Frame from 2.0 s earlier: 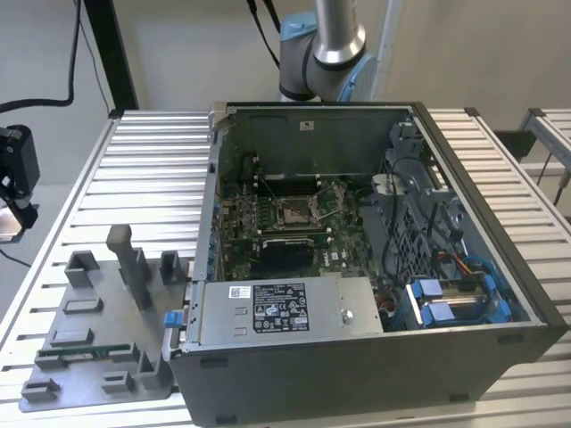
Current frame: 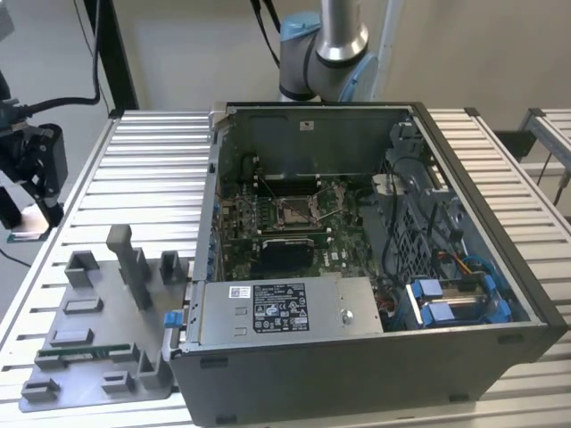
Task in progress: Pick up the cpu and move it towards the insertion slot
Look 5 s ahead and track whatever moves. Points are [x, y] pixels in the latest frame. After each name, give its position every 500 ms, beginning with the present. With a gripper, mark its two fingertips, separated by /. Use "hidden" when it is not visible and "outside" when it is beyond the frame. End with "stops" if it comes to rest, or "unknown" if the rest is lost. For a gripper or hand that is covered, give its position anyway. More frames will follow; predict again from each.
square silver CPU: [30, 223] [50, 222] [69, 221] [88, 220] [106, 219] [125, 218] [142, 217] [161, 217] [178, 216] [195, 215] [211, 213]
black two-finger gripper: [12, 223]/[54, 221] [31, 222]/[72, 221] [51, 222]/[90, 220] [69, 221]/[108, 219] [88, 220]/[127, 218] [107, 219]/[145, 218] [125, 219]/[162, 217] [143, 218]/[180, 217] [161, 218]/[198, 216] [177, 217]/[214, 215] [192, 217]/[229, 215]

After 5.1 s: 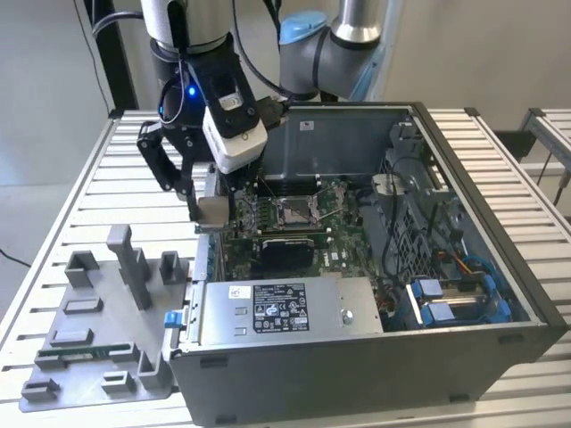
square silver CPU: [213, 213] [225, 213] [238, 212] [251, 212] [264, 211] [279, 210] [295, 209] [311, 209] [315, 207] [317, 205] [318, 203]
black two-finger gripper: [194, 217]/[232, 215] [207, 216]/[245, 214] [219, 216]/[258, 214] [232, 215]/[271, 213] [245, 214]/[284, 212] [261, 213]/[298, 212] [277, 213]/[314, 211] [293, 212]/[330, 211] [297, 211]/[334, 209] [299, 209]/[335, 207] [301, 207]/[337, 205]

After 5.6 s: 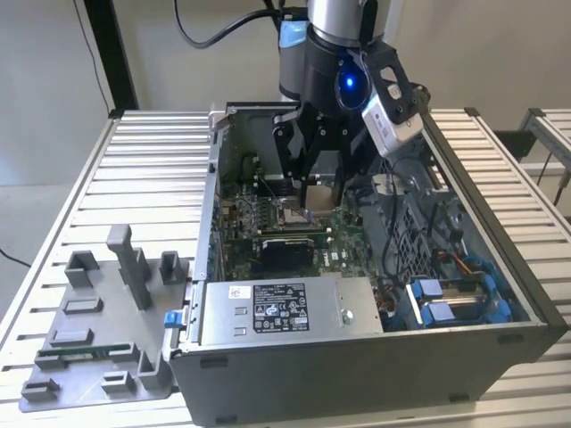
square silver CPU: [320, 201] [316, 188] [311, 175] [308, 164] [305, 155] [302, 147] [301, 140] [300, 132] [299, 130] stops
black two-finger gripper: [302, 204]/[338, 202] [299, 191]/[333, 189] [296, 178]/[328, 176] [292, 167]/[323, 165] [289, 157]/[319, 156] [287, 149]/[317, 148] [286, 142]/[315, 141] [285, 134]/[313, 134] [285, 131]/[313, 131] stops

